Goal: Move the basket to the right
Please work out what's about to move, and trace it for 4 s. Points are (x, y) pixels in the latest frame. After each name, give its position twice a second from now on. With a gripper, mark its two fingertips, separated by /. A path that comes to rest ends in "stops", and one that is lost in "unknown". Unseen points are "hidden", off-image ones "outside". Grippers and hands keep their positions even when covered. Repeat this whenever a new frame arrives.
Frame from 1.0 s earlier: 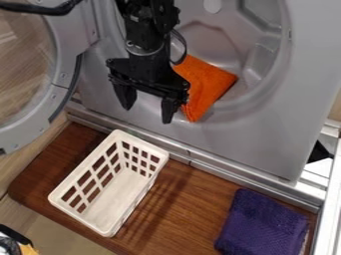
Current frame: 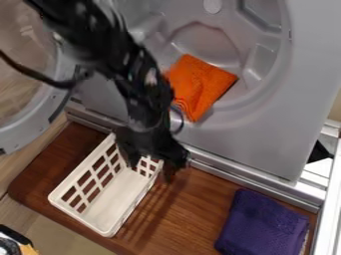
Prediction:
white plastic basket: (109, 183) (109, 183) (108, 183) (109, 192) (133, 193) (183, 202) (223, 213) (241, 217) (251, 220)
black robot gripper: (133, 169)/(169, 183) (131, 179)/(160, 192) (141, 185)/(153, 190) (139, 177)/(151, 182) (164, 174)/(176, 180) (215, 183)/(229, 190) (257, 198)/(272, 205) (270, 204)/(292, 215) (264, 203)/(302, 223)

